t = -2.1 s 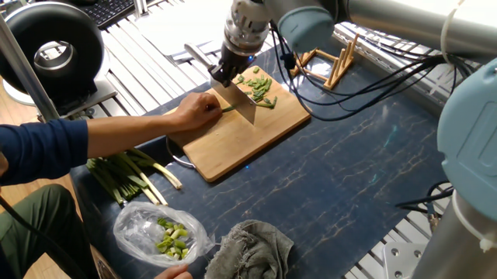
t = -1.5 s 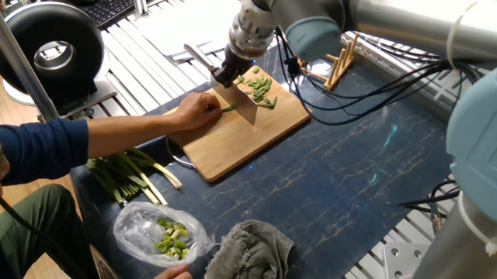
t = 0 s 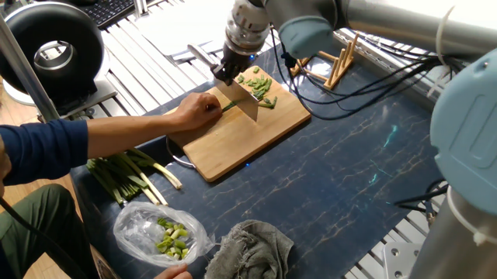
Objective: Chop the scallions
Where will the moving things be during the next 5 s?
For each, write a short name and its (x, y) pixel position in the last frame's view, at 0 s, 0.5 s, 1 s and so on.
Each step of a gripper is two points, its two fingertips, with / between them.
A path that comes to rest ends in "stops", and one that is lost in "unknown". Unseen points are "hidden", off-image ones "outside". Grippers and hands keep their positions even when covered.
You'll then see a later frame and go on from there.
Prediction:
steel cleaver: (231, 88) (229, 85) (228, 83) (229, 83) (232, 87) (233, 88) (231, 88) (227, 84) (222, 79) stops

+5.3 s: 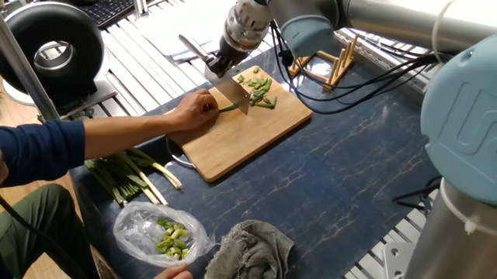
steel cleaver: (221, 81) (222, 81) (224, 82) (227, 85) (232, 90) (237, 95) (246, 100) (256, 98) (262, 84) (252, 83) (242, 83)
gripper: (221, 76)/(222, 76) (223, 77)/(224, 77) (225, 80)/(225, 80) (228, 82)/(228, 82) (233, 86)/(233, 86) (240, 92)/(240, 92) (248, 94)/(248, 94) (258, 91)/(258, 90) (261, 79)/(261, 79) (251, 75)/(251, 75) (239, 76)/(239, 76)

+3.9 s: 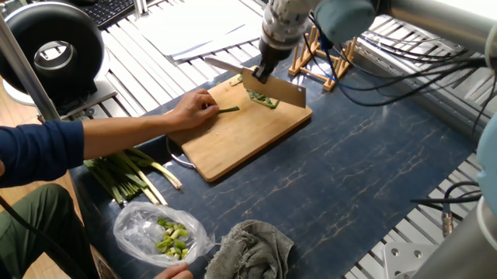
steel cleaver: (264, 84) (254, 84) (244, 83) (233, 82) (224, 82) (221, 84) (220, 87) (221, 89) (222, 90) stops
gripper: (262, 81)/(262, 81) (253, 75)/(254, 75) (242, 76)/(242, 76) (229, 76)/(229, 75) (220, 75)/(221, 75) (217, 78)/(217, 78) (215, 81)/(215, 81) (216, 82)/(217, 82) (219, 84)/(220, 84) stops

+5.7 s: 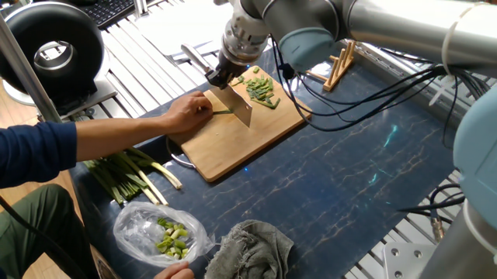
steel cleaver: (225, 93) (227, 95) (227, 95) (226, 94) (223, 90) (219, 87) (216, 84) (216, 84) (224, 91) (228, 94) (232, 98)
gripper: (226, 90)/(226, 90) (229, 93)/(230, 93) (231, 96)/(232, 96) (228, 95)/(229, 95) (224, 86)/(224, 86) (215, 80)/(216, 80) (213, 78)/(213, 78) (213, 79)/(213, 79) (221, 84)/(221, 83) (228, 90)/(229, 90) (233, 94)/(233, 94)

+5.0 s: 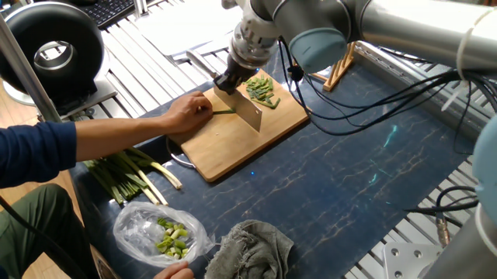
steel cleaver: (232, 98) (239, 104) (244, 106) (248, 101) (251, 82) (240, 68) (232, 66) (224, 74) (224, 81) (222, 87) (224, 92)
gripper: (233, 94)/(234, 94) (238, 98)/(239, 97) (245, 103)/(245, 103) (248, 101)/(249, 100) (248, 80)/(248, 80) (240, 63)/(240, 62) (229, 61)/(230, 60) (221, 65)/(221, 65) (219, 71)/(220, 71) (218, 77)/(218, 77) (219, 82)/(219, 82)

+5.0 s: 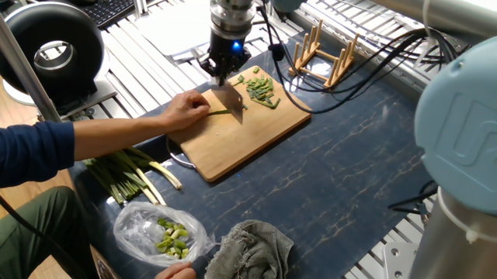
steel cleaver: (224, 92) (232, 97) (234, 99) (233, 99) (230, 100) (228, 100) (227, 101) (226, 102) (227, 104) stops
gripper: (219, 82)/(219, 82) (228, 85)/(229, 85) (231, 90)/(232, 90) (231, 88)/(231, 88) (228, 89)/(229, 89) (225, 89)/(226, 89) (224, 90)/(224, 90) (224, 91)/(224, 91) (225, 94)/(226, 94) (227, 96)/(228, 95) (227, 97)/(228, 97)

